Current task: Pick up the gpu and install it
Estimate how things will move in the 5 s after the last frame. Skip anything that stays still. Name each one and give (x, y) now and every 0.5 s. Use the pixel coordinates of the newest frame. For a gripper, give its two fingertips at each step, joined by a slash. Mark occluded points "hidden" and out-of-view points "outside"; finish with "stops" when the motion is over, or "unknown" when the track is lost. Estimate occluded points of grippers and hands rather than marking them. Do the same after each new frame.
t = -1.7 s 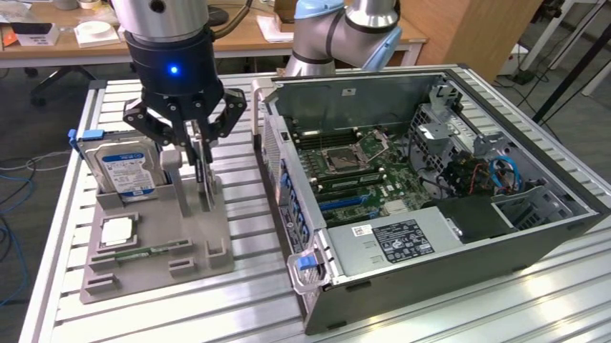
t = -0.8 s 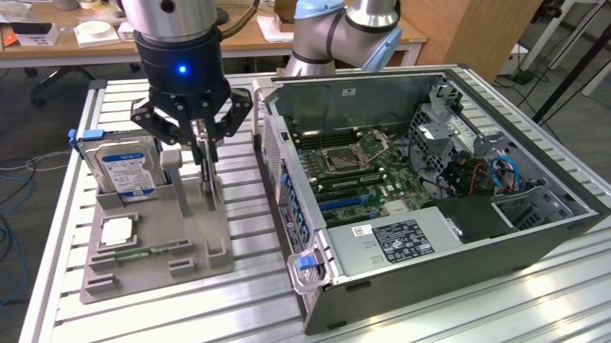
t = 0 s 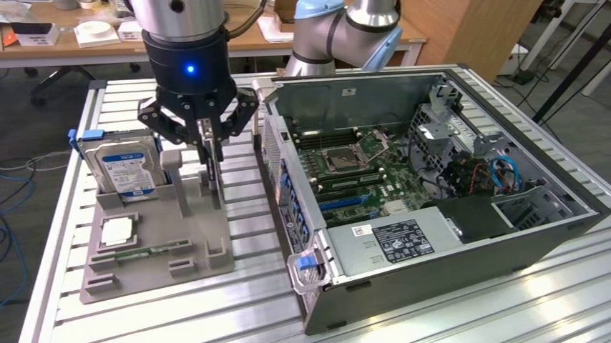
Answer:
graphics card: (213, 168) (216, 167) (219, 167) (221, 166) (224, 166) (227, 166) (228, 166) (230, 166) stops
gripper: (218, 160)/(206, 161) (221, 159)/(209, 161) (224, 159)/(212, 161) (227, 158)/(215, 160) (230, 158)/(218, 160) (232, 158)/(220, 160) (234, 158)/(222, 159) stops

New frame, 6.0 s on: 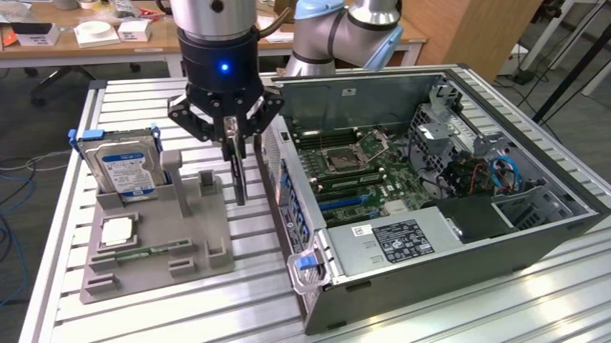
graphics card: (236, 165) (238, 164) (240, 163) (243, 163) (245, 163) (246, 163) (248, 162) stops
gripper: (241, 157)/(229, 158) (243, 156)/(231, 158) (245, 156)/(233, 158) (247, 156)/(235, 158) (249, 156)/(237, 157) (250, 155)/(239, 157) (252, 155)/(240, 157) stops

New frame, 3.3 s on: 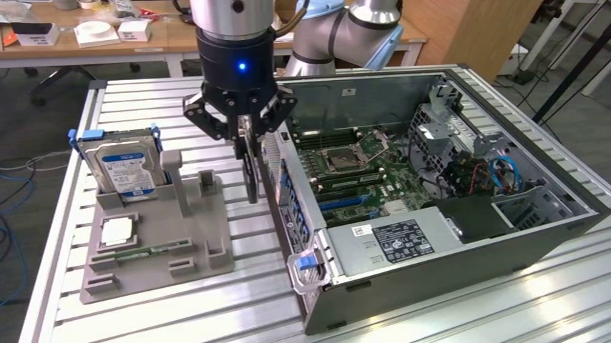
graphics card: (249, 162) (250, 162) (250, 162) (251, 161) (252, 161) (253, 161) (254, 161) (255, 161) (257, 160) stops
gripper: (253, 155)/(241, 157) (254, 155)/(242, 157) (255, 155)/(243, 157) (255, 155)/(244, 156) (256, 155)/(244, 156) (257, 155)/(245, 156) (257, 154)/(246, 156) (258, 154)/(247, 156) (260, 154)/(249, 156) (261, 154)/(250, 156) (265, 153)/(254, 155)

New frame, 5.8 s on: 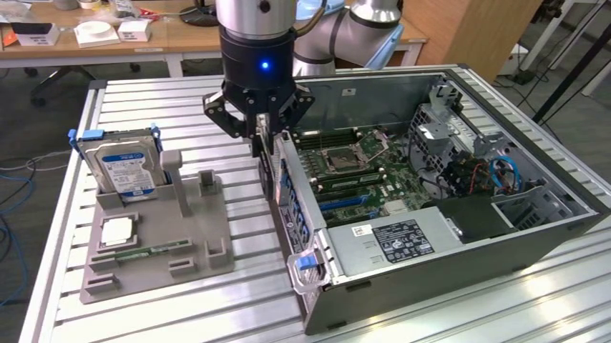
graphics card: (264, 159) (264, 157) (265, 154) (265, 151) (266, 147) (266, 143) (266, 140) (266, 136) stops
gripper: (268, 153)/(257, 155) (268, 151)/(257, 153) (268, 148)/(257, 150) (269, 144)/(257, 146) (269, 140)/(257, 142) (269, 136)/(257, 138) (269, 132)/(257, 134) (269, 129)/(257, 130) stops

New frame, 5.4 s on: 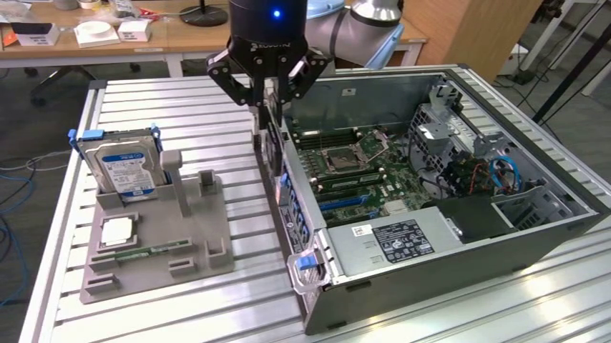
graphics card: (272, 133) (275, 133) (279, 133) (283, 132) (285, 131) (290, 129) (296, 129) (303, 128) (308, 127) (312, 127) (315, 127)
gripper: (275, 126)/(263, 127) (279, 126)/(267, 127) (282, 125)/(270, 127) (286, 125)/(275, 126) (289, 123)/(277, 125) (292, 121)/(280, 123) (299, 120)/(287, 121) (305, 119)/(294, 121) (310, 119)/(299, 120) (314, 118)/(302, 120) (317, 118)/(305, 119)

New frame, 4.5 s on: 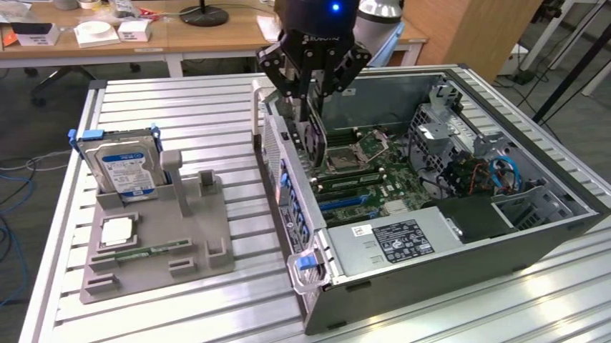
graphics card: (312, 127) (315, 127) (319, 127) (322, 126) (325, 126) (327, 126) (328, 126) (329, 126) (329, 126) (331, 125) (335, 125)
gripper: (314, 118)/(302, 120) (317, 118)/(305, 119) (320, 118)/(309, 119) (324, 117)/(313, 119) (328, 117)/(317, 118) (331, 117)/(320, 118) (331, 117)/(320, 118) (331, 117)/(320, 118) (331, 117)/(320, 118) (332, 116)/(321, 118) (337, 116)/(326, 117)

